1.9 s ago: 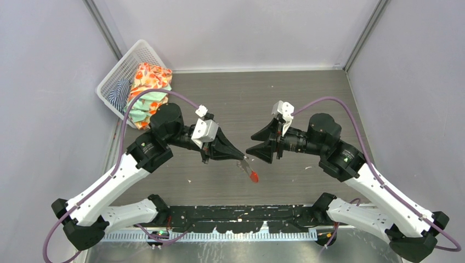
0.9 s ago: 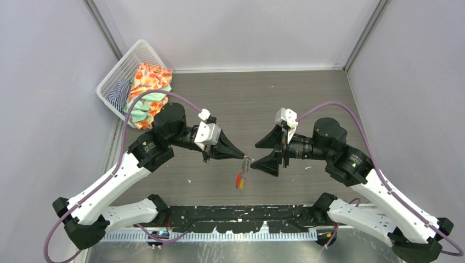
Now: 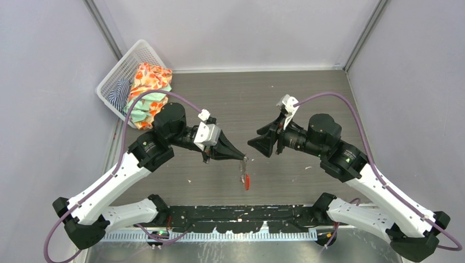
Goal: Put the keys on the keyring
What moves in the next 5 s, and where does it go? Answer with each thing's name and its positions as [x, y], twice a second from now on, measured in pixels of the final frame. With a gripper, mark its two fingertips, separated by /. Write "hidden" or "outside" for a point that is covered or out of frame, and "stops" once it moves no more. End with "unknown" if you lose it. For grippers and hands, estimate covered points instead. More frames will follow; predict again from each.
key with yellow tag: [245, 180] [243, 181] [248, 170] [244, 172] [243, 174] [250, 173] [247, 178] [247, 176] [246, 174] [237, 178] [242, 184]
robot's left gripper: [244, 157]/[244, 158] [245, 155]/[245, 156] [247, 154]/[247, 154] [247, 152]/[247, 153] [248, 151]/[247, 151] [247, 146]/[245, 159] [247, 149]/[246, 154] [248, 152]/[247, 156] [247, 153]/[247, 153] [241, 161]/[241, 162] [244, 165]/[244, 165]
robot's right gripper: [249, 142]/[256, 132] [259, 161]/[262, 143] [250, 158]/[251, 144] [249, 157]/[250, 148] [247, 152]/[247, 152] [251, 153]/[251, 153] [251, 153]/[251, 153] [249, 153]/[249, 153] [248, 154]/[248, 152] [258, 158]/[260, 143] [261, 164]/[261, 147]

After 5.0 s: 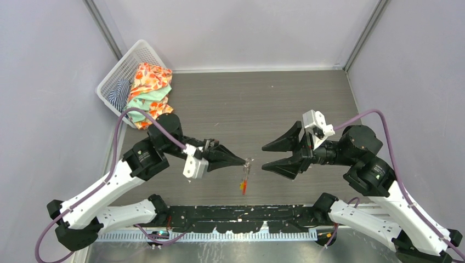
metal keyring holder with red grip: [246, 177] [248, 168] [250, 163] [252, 164] [255, 162] [253, 167] [251, 172] stops
key with yellow tag: [242, 185] [249, 175] [255, 171] [256, 175] [259, 177] [251, 179] [242, 181] [246, 184] hidden [250, 181] hidden
robot's left gripper: [245, 163]/[245, 163] [253, 151]/[253, 152] [254, 148]/[254, 149] [254, 150]/[254, 150] [250, 140]/[250, 152] [252, 146]/[251, 153] [249, 157]/[248, 163] [249, 159]/[249, 160] [248, 162]/[248, 163] [251, 158]/[251, 159] [254, 156]/[254, 156]
robot's right gripper: [261, 164]/[261, 147] [260, 161]/[260, 144] [257, 152]/[258, 141] [254, 143]/[254, 143] [258, 147]/[258, 147] [258, 152]/[258, 152] [254, 158]/[254, 158] [252, 159]/[252, 159] [255, 166]/[260, 151] [263, 173]/[264, 158] [256, 164]/[257, 151]

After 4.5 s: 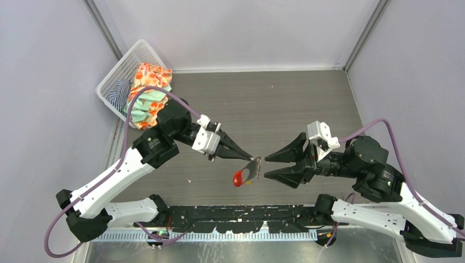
metal keyring holder with red grip: [248, 171] [251, 174] [253, 175] [254, 172] [253, 171] [248, 171] [245, 174] [245, 183] [241, 190] [244, 192] [247, 182]
key with yellow tag: [250, 181] hidden hidden [254, 177] [255, 182] [246, 176] [243, 177] [246, 191] [241, 196] hidden hidden
robot's left gripper: [251, 158]/[251, 159] [254, 156]/[254, 156] [254, 156]/[253, 157] [255, 149]/[253, 156] [250, 153]/[249, 157] [252, 153]/[250, 159] [249, 160]/[249, 161] [246, 172]/[246, 173] [244, 181]/[244, 182] [243, 185]/[243, 186] [249, 173]/[249, 174]
robot's right gripper: [263, 172]/[263, 158] [256, 163]/[256, 151] [252, 153]/[252, 153] [252, 152]/[252, 152] [255, 155]/[255, 155] [253, 156]/[253, 156] [250, 161]/[252, 153] [272, 168]/[274, 151] [266, 168]/[269, 153] [266, 167]/[268, 153] [260, 169]/[262, 153]

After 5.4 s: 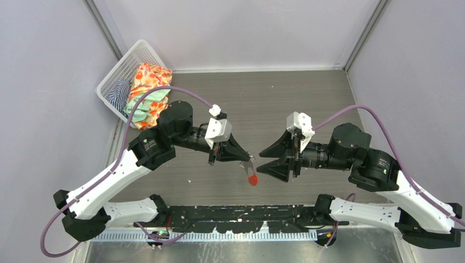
metal keyring holder with red grip: [249, 170] [246, 179] [228, 179] [230, 182] [234, 181] [236, 182] [235, 182] [233, 176] [232, 170] [233, 171] [238, 173]
key with yellow tag: hidden [248, 185] [228, 192] [231, 185] [235, 183] [238, 186] [237, 186] [232, 182] [232, 173] [230, 172] [245, 186]
robot's left gripper: [250, 157]/[250, 158] [242, 163]/[242, 164] [229, 167]/[229, 168] [230, 167]/[230, 167] [231, 168]/[231, 168] [232, 168]/[232, 168] [233, 167]/[233, 168] [237, 157]/[236, 164] [232, 156]/[231, 165] [236, 156]/[235, 162] [237, 158]/[237, 158]
robot's right gripper: [256, 167]/[258, 153] [250, 161]/[254, 146] [241, 157]/[247, 143] [233, 167]/[234, 157] [233, 166]/[233, 160] [234, 168]/[234, 165] [234, 165]/[234, 165] [235, 161]/[235, 161] [238, 157]/[238, 157] stops

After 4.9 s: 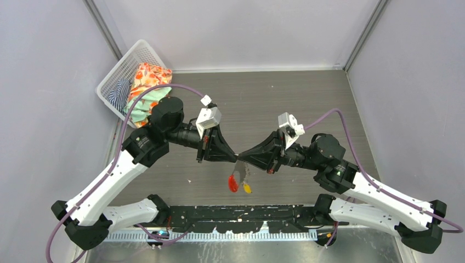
metal keyring holder with red grip: [238, 174] [235, 171] [236, 170] [238, 174] [235, 173] [238, 168] [240, 163] [237, 161] [238, 161] [238, 162] [237, 166]
key with yellow tag: [246, 187] [233, 177] [241, 174] [242, 184] [234, 179] [243, 175] [253, 171] [244, 163] [244, 163] [251, 165] [248, 171]
robot's right gripper: [238, 155]/[238, 155] [242, 153]/[245, 140] [237, 160]/[237, 152] [236, 158]/[236, 154] [240, 156]/[240, 156] [241, 151]/[241, 151] [240, 147]/[240, 147] [240, 149]/[240, 146] [237, 150]/[239, 142] [239, 157]/[239, 151] [237, 155]/[237, 154]

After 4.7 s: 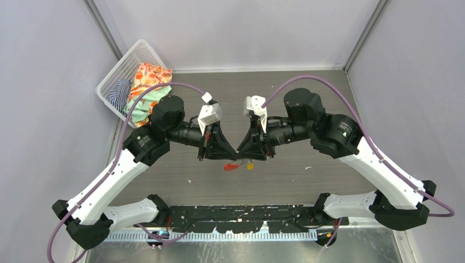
metal keyring holder with red grip: [238, 162] [236, 169] [248, 168] [232, 166] [237, 165] [244, 168] [239, 168] [234, 168] stops
key with yellow tag: [250, 166] [246, 175] [251, 176] [230, 179] [239, 173] [246, 174] [242, 174] [234, 179] stops
robot's right gripper: [237, 156]/[237, 151] [237, 153]/[237, 153] [242, 154]/[242, 154] [239, 151]/[239, 151] [239, 149]/[239, 149] [241, 150]/[241, 150] [237, 149]/[237, 149] [236, 150]/[236, 149] [243, 148]/[245, 137] [237, 156]/[238, 147] [235, 156]/[235, 149]

